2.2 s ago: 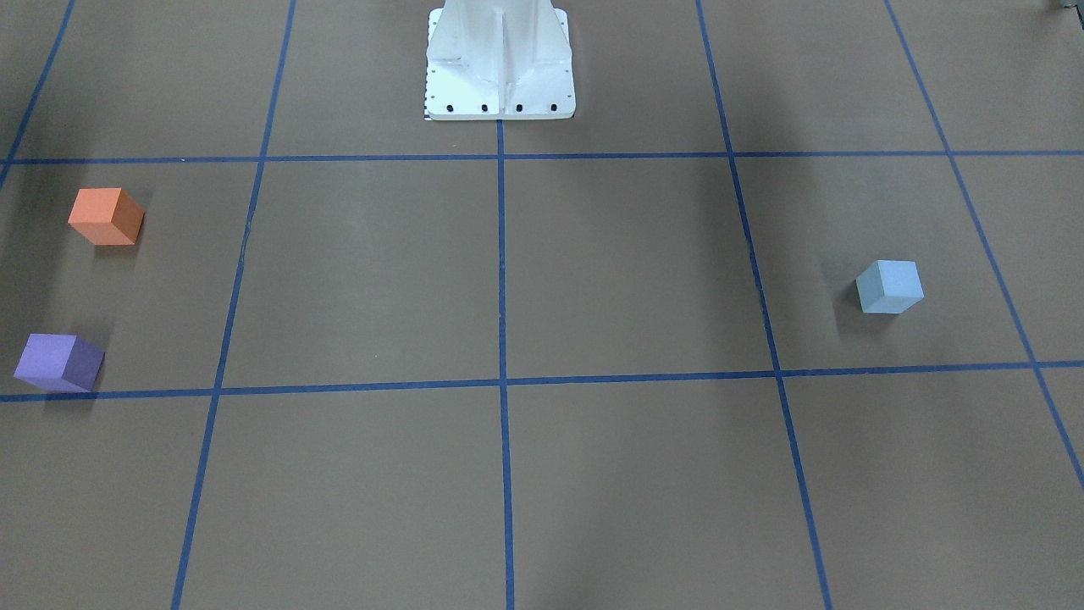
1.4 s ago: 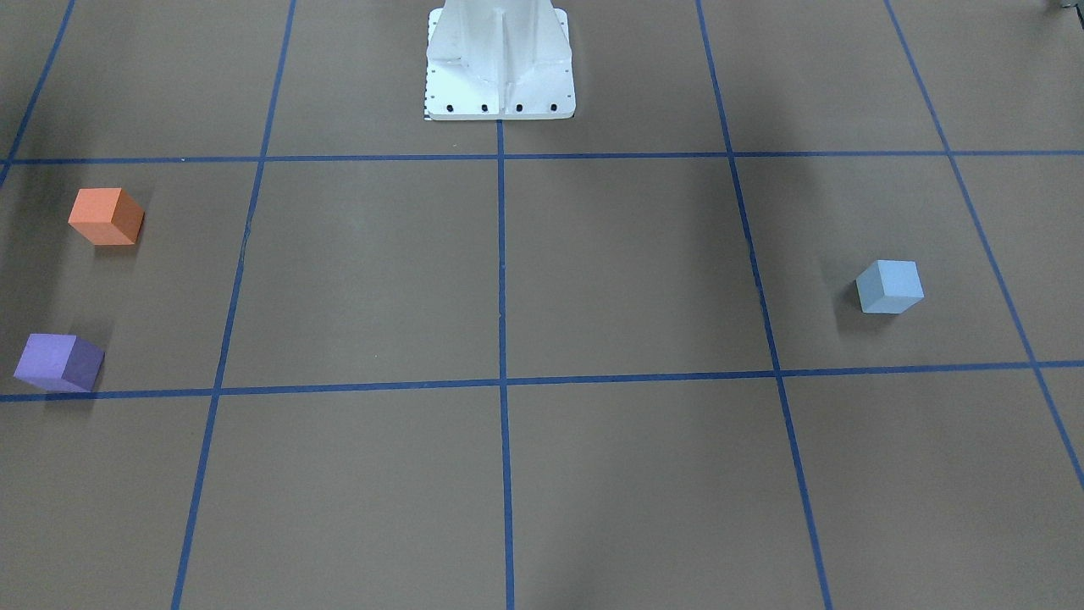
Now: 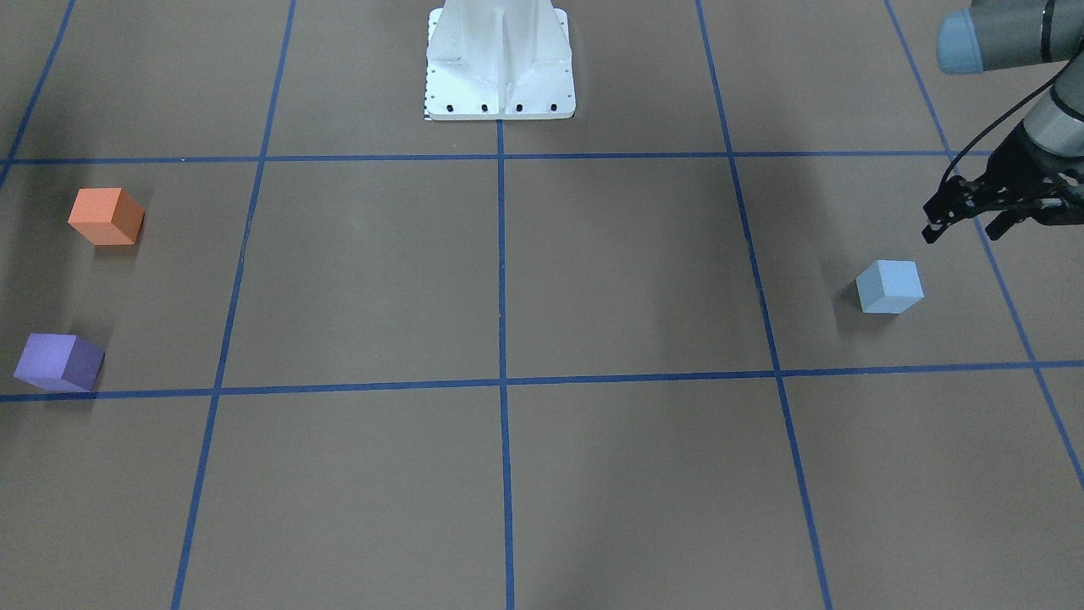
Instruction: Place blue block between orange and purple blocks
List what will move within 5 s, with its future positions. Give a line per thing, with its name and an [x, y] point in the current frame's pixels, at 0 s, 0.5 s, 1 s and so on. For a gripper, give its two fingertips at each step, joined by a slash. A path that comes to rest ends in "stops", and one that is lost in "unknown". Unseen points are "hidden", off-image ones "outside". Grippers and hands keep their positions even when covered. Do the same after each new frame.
light blue block: [889, 286] [889, 286] [889, 286] [890, 284] [875, 276] [762, 272] [649, 268] [571, 271] [538, 283] [504, 295] [503, 295]
robot's left gripper: [974, 244]/[914, 247] [925, 269]/[869, 272] [927, 283]/[870, 284] [916, 293]/[865, 293] [905, 281]/[869, 281] [887, 255]/[847, 258] [730, 255]/[688, 261] [559, 273]/[519, 278] [529, 302]/[493, 306] [524, 302]/[489, 305] [526, 289]/[468, 293]
robot's right gripper: outside outside outside outside outside outside outside outside outside outside [27, 174]/outside

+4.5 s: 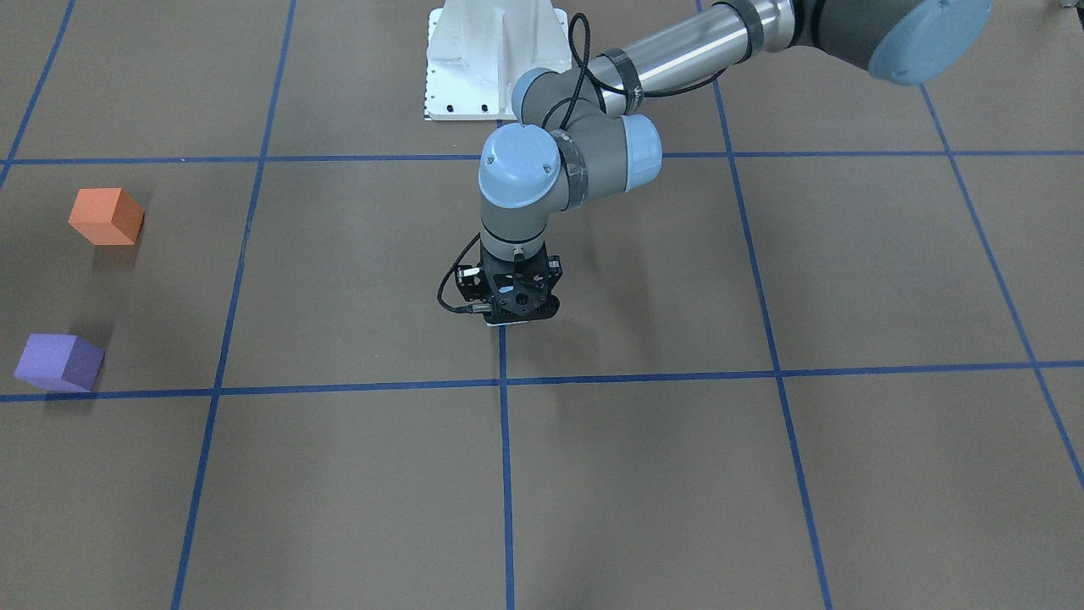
light blue block: [503, 295] [503, 295] [503, 295] [503, 295] [503, 295] [503, 295] [503, 295] [503, 295] [503, 295] [471, 293] [344, 286]
robot's left gripper: [524, 302]/[489, 305] [526, 289]/[468, 293] [552, 287]/[488, 291] [706, 267]/[645, 269] [901, 216]/[836, 213] [1040, 197]/[972, 203] [1077, 208]/[1007, 215] outside/[1016, 219] outside/[1016, 225] outside/[1015, 227] outside/[1072, 226]
robot's right gripper: outside [29, 173]/outside [160, 147]/[69, 156] [349, 149]/[262, 153] [500, 211]/[423, 213] [545, 264]/[478, 267] [536, 282]/[475, 289] [528, 290]/[469, 298] [526, 297]/[478, 304] [526, 289]/[489, 295] [464, 250]/[421, 256]

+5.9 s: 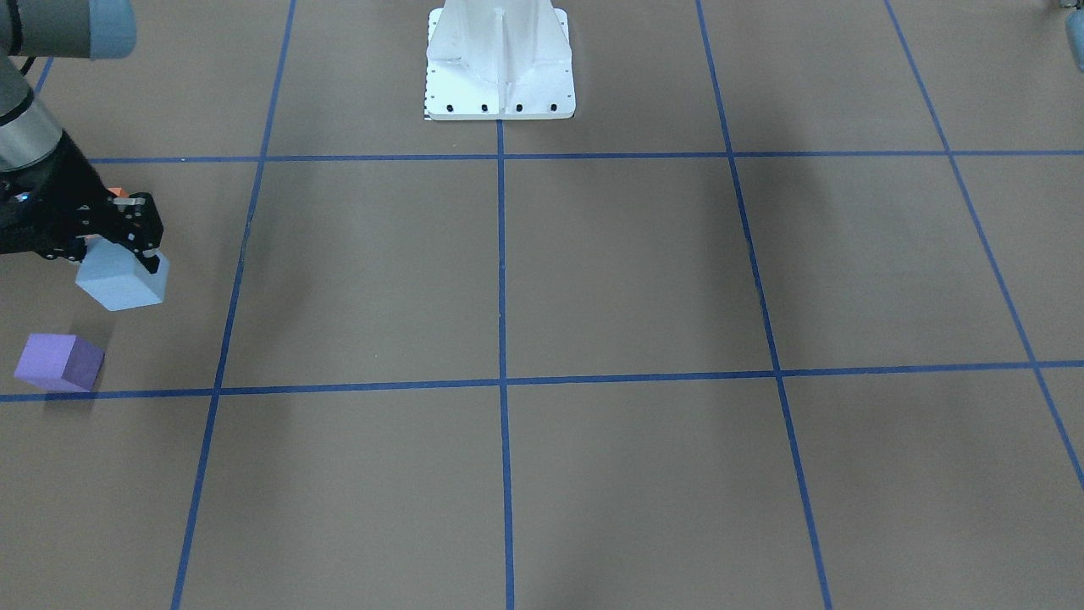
light blue block: [122, 274] [93, 281] [65, 288] [74, 283] stops
robot's right gripper: [154, 272]/[107, 278] [95, 295]/[52, 297] [83, 293]/[42, 292] [103, 285]/[63, 285] [103, 284]/[64, 283] [115, 280]/[51, 278] [84, 271]/[16, 271] outside outside outside outside

